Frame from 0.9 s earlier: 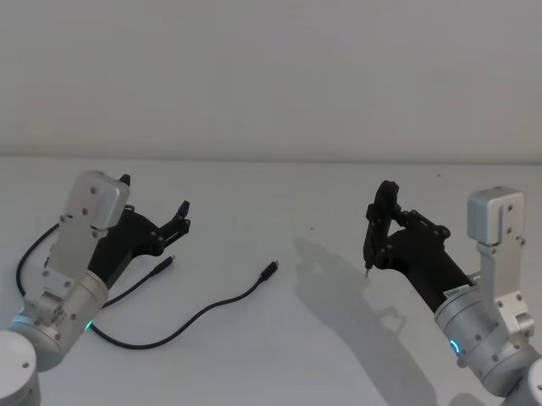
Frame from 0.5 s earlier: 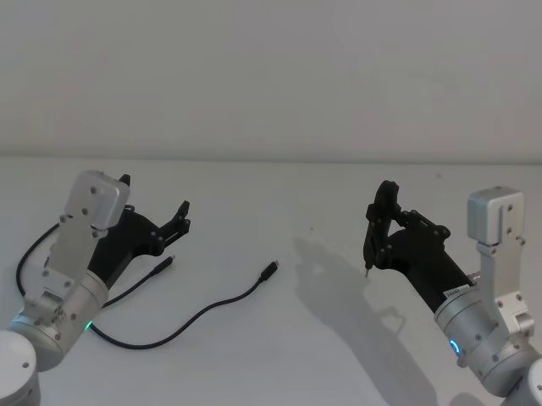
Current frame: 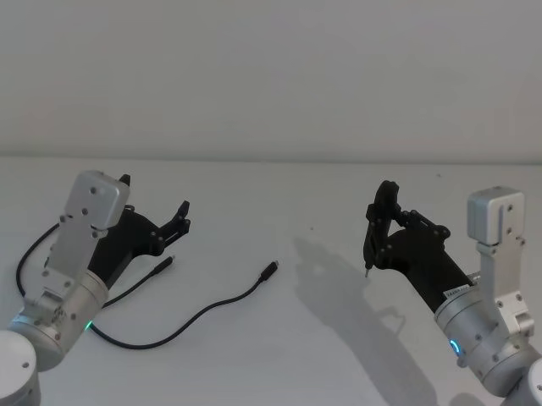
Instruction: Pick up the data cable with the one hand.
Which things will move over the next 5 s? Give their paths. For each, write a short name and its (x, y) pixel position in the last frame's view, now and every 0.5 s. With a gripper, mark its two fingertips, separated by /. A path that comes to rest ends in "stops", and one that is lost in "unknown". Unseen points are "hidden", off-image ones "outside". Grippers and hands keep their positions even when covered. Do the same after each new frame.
black screwdriver: (378, 226) (378, 226) (375, 223) (364, 209) (351, 198) (336, 196) (325, 197) (319, 198) (312, 199) stops
left gripper: (126, 176)/(186, 203) (126, 176)/(186, 203) (129, 176)/(188, 203) (141, 175)/(197, 205) (161, 186)/(211, 219) (182, 213)/(223, 248) (191, 233)/(227, 272) (195, 247)/(228, 288) (199, 261)/(229, 305) (201, 269)/(225, 308) (202, 274)/(218, 300)
right gripper: (382, 189)/(394, 189) (382, 189)/(394, 189) (380, 187)/(391, 186) (368, 172)/(380, 171) (356, 161)/(368, 160) (341, 159)/(353, 158) (331, 161)/(343, 160) (325, 162)/(336, 161) (318, 162)/(330, 161) stops

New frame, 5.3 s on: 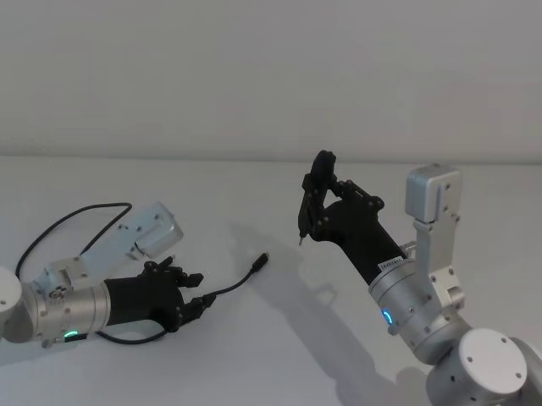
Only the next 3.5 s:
black data cable: (127, 277) (125, 272) (126, 266) (128, 261) stops
black screwdriver: (313, 195) (299, 198) (285, 197) (287, 193) (291, 188) stops
left gripper: (202, 277)/(214, 296) (205, 279)/(211, 288) (208, 274)/(212, 279) (213, 265)/(216, 271) stops
right gripper: (319, 159)/(331, 158) (304, 161)/(316, 161) (289, 160)/(301, 159) (292, 155)/(304, 154) (296, 151)/(308, 150) (299, 147)/(310, 146) (297, 148)/(309, 148) (296, 150)/(307, 149)

